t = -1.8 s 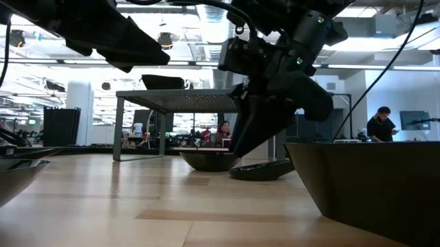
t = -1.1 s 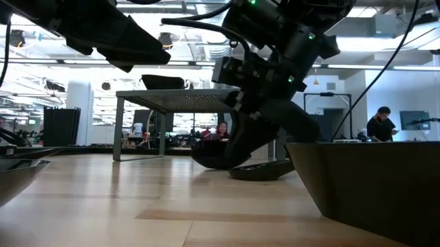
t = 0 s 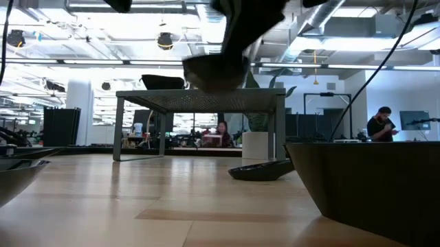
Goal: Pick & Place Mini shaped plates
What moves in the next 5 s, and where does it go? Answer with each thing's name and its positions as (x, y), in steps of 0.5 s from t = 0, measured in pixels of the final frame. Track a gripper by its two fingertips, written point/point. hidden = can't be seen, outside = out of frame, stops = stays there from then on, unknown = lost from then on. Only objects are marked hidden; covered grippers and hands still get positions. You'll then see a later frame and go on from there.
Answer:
small black dish: (216, 73) (215, 74) (215, 89) stops
small black dish: (8, 183) (8, 183) (8, 183) (8, 183) (8, 183) (8, 183) (8, 183) (8, 183) (8, 181) (7, 178) (4, 174)
robot's right gripper: (223, 64)/(223, 64) (218, 72)/(218, 71) (217, 87)/(217, 87) (218, 87)/(216, 84) (237, 57)/(233, 52) (298, 14)/(291, 12) (360, 61)/(339, 59) (314, 96)/(296, 98) (296, 88)/(279, 91) stops

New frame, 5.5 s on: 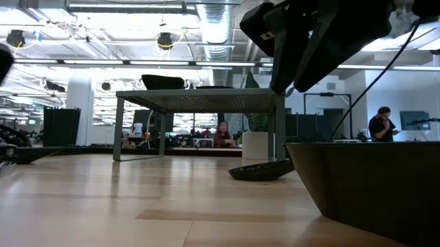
small black dish: (1, 169) hidden hidden hidden (5, 174) (47, 165) (92, 151) (177, 50) (204, 54) (213, 72) (212, 83)
robot's left gripper: outside outside outside outside outside outside (49, 112)/(48, 112) (189, 12)/(189, 12) (218, 44)/(218, 44) (225, 70)/(225, 70) (223, 72)/(224, 72)
robot's right gripper: (295, 90)/(276, 91) (295, 90)/(276, 91) (295, 90)/(276, 91) (295, 90)/(276, 91) (295, 90)/(276, 91) (295, 90)/(276, 91) (295, 90)/(276, 91) (362, 50)/(341, 55) (370, 12)/(353, 21) (370, 28)/(351, 35) (369, 28)/(351, 35)

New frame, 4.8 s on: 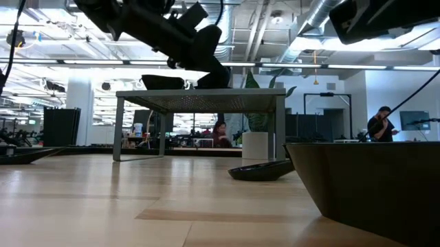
small black dish: (213, 80) (211, 87) stops
small black dish: hidden hidden hidden hidden hidden hidden hidden (377, 130) (314, 92) (262, 70) (249, 67)
robot's left gripper: (224, 71)/(224, 71) (224, 69)/(227, 70) outside outside outside outside outside outside outside (238, 51)/(229, 39) (237, 50)/(230, 41)
robot's right gripper: (369, 28)/(351, 35) (369, 28)/(351, 35) (356, 22)/(341, 31) (341, 47)/(331, 58) (364, 116)/(358, 121) (366, 164)/(364, 163) (387, 172)/(383, 169) (399, 162)/(398, 162) (340, 43)/(340, 43) (281, 67)/(281, 67) (278, 64)/(277, 64)

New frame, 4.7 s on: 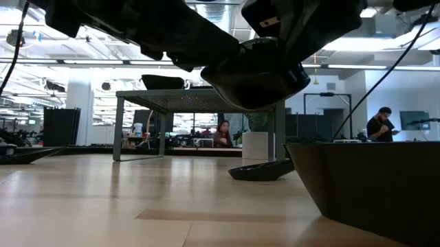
small black dish: (255, 73) (244, 63) (237, 63) (204, 62) (201, 53) (209, 52) (214, 79) (211, 85) stops
robot's left gripper: (241, 56)/(235, 47) (235, 53)/(231, 48) (231, 51)/(231, 51) (193, 60)/(193, 59) outside (211, 54)/(211, 55) (216, 76)/(216, 76) (217, 69)/(217, 71) outside (169, 2)/outside (171, 5)/outside
robot's right gripper: (282, 67)/(281, 67) (269, 56)/(268, 56) (266, 55)/(256, 57) (265, 63)/(251, 68) (348, 70)/(331, 73) outside (354, 2)/(344, 8) (354, 1)/(344, 7) (342, 9)/(334, 17) (313, 23)/(305, 33) (321, 30)/(312, 44)

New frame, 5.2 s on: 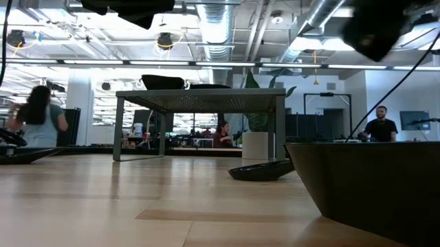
small black dish: hidden hidden hidden hidden hidden hidden (389, 89) (313, 84) (253, 78) (237, 75) (223, 73)
robot's left gripper: (172, 4)/outside (173, 1)/outside outside (177, 0)/outside outside outside outside outside (227, 44)/(217, 40) (226, 57)/(222, 56) (219, 54)/(218, 54)
robot's right gripper: (358, 6)/(347, 31) outside outside outside outside outside outside (315, 46)/(315, 46) (265, 79)/(265, 79) (253, 64)/(253, 64) (244, 57)/(239, 58)

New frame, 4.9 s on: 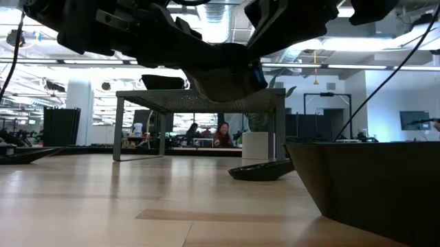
small black dish: (225, 72) (217, 77) (173, 50) (201, 35) (205, 55) (209, 74) (210, 85) (210, 88) stops
robot's left gripper: (220, 56)/(219, 56) (205, 59)/(204, 59) (161, 36)/(160, 35) (200, 27)/(200, 27) (213, 66)/(213, 66) (212, 69)/(212, 69) (211, 70)/(212, 73) (213, 56)/(214, 60) outside outside outside
robot's right gripper: (245, 58)/(242, 58) (246, 56)/(237, 57) (292, 89)/(282, 94) (292, 89)/(282, 93) (283, 92)/(276, 96) (283, 92)/(276, 96) (283, 92)/(276, 96) (283, 91)/(276, 95) (275, 71)/(269, 81) (419, 16)/(390, 55) (418, 38)/(402, 71)

